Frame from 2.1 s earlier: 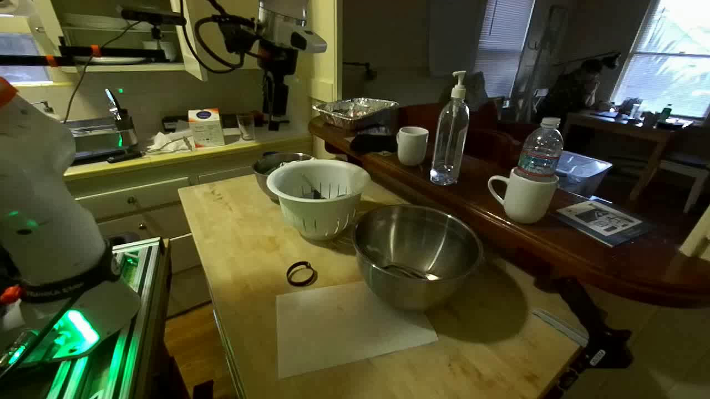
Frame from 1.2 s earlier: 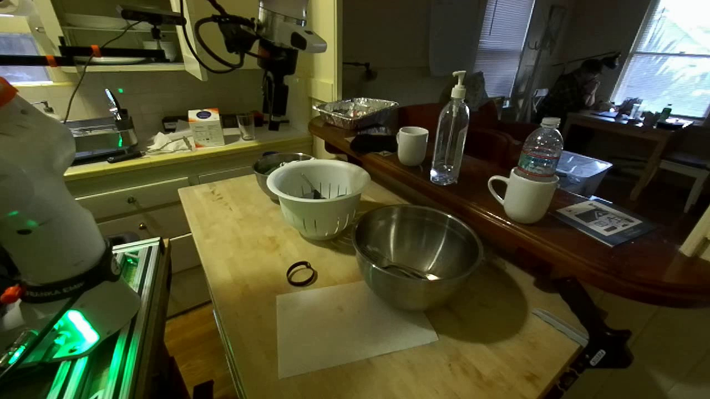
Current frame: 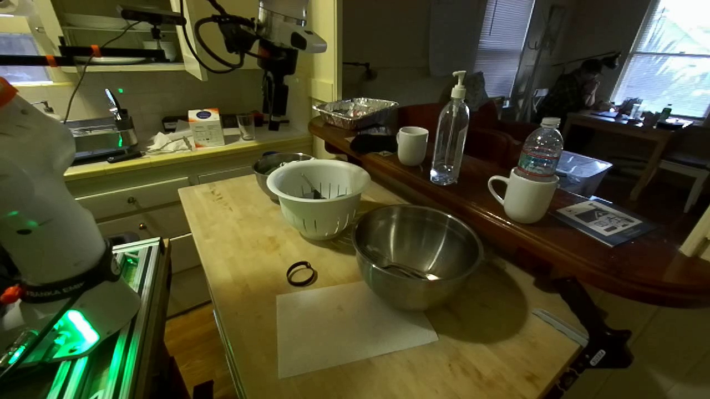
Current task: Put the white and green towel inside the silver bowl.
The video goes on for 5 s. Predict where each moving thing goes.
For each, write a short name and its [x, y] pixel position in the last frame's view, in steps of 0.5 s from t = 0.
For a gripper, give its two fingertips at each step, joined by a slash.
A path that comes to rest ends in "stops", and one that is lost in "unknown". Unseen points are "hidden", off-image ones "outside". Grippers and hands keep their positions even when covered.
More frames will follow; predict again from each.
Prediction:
gripper: [274, 131]/[267, 115] [274, 131]/[267, 115] [274, 131]/[267, 115] [273, 131]/[266, 116] [247, 131]/[230, 121] [255, 139]/[231, 134] [270, 141]/[245, 136] [292, 153]/[265, 151] [302, 162]/[277, 163] [299, 168]/[281, 169] [293, 166]/[290, 166]

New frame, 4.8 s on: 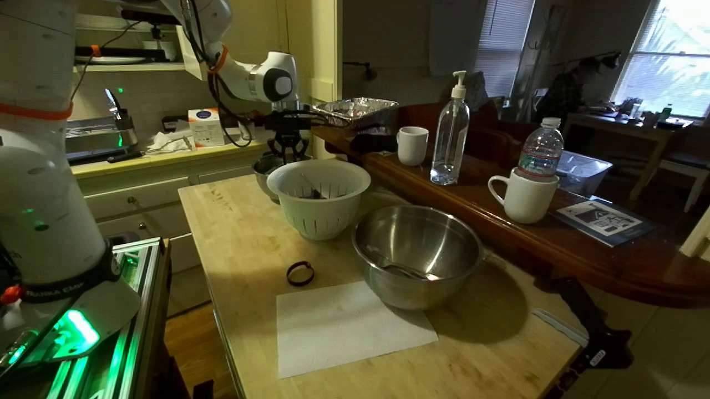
white and green striped towel: [284, 174] [285, 172] [296, 147] [308, 121] [335, 95] [373, 69] [395, 49] [400, 38] [385, 49] [391, 73] [396, 117]
gripper: [296, 167]/[286, 167] [294, 164]/[293, 164] [297, 130]/[295, 130] [313, 70]/[311, 70] [317, 60]/[315, 60] [365, 6]/[363, 7] outside outside outside outside [421, 12]/[420, 16]

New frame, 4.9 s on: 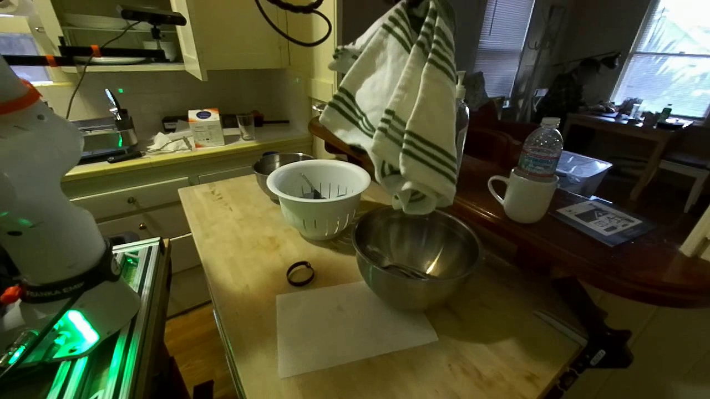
white and green striped towel: [398, 109] [386, 169] [387, 203] [381, 219] [379, 231] [385, 235] [387, 239] [389, 242] [400, 242] [407, 248] [408, 248]
gripper: outside/[422, 4] [410, 80]/[410, 83] [411, 118]/[411, 120] [399, 133]/[398, 134] [396, 179]/[395, 180] [406, 187]/[405, 187] [399, 206]/[398, 205] [407, 215]/[406, 214] [427, 223]/[427, 222] [427, 248]/[427, 246] [433, 231]/[436, 221]

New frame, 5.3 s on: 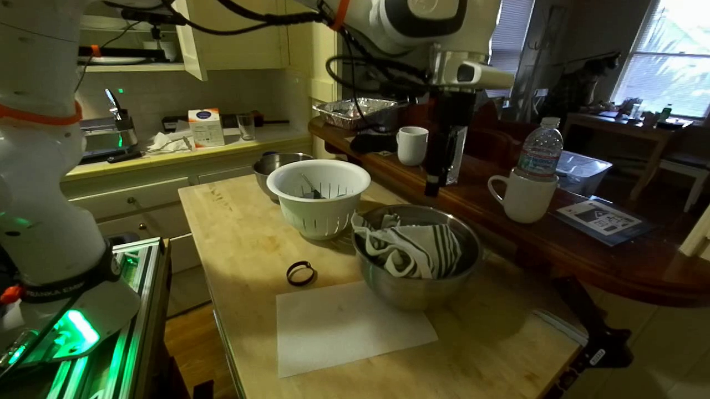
gripper: [431, 196]/[439, 187] [403, 187]/[418, 186] [410, 212]/[430, 200] [424, 242]/[451, 222] [424, 236]/[450, 217] [419, 237]/[445, 218] [368, 249]/[400, 231] [360, 262]/[386, 243] [380, 253]/[393, 239] [388, 267]/[389, 265] [385, 271]/[386, 269]

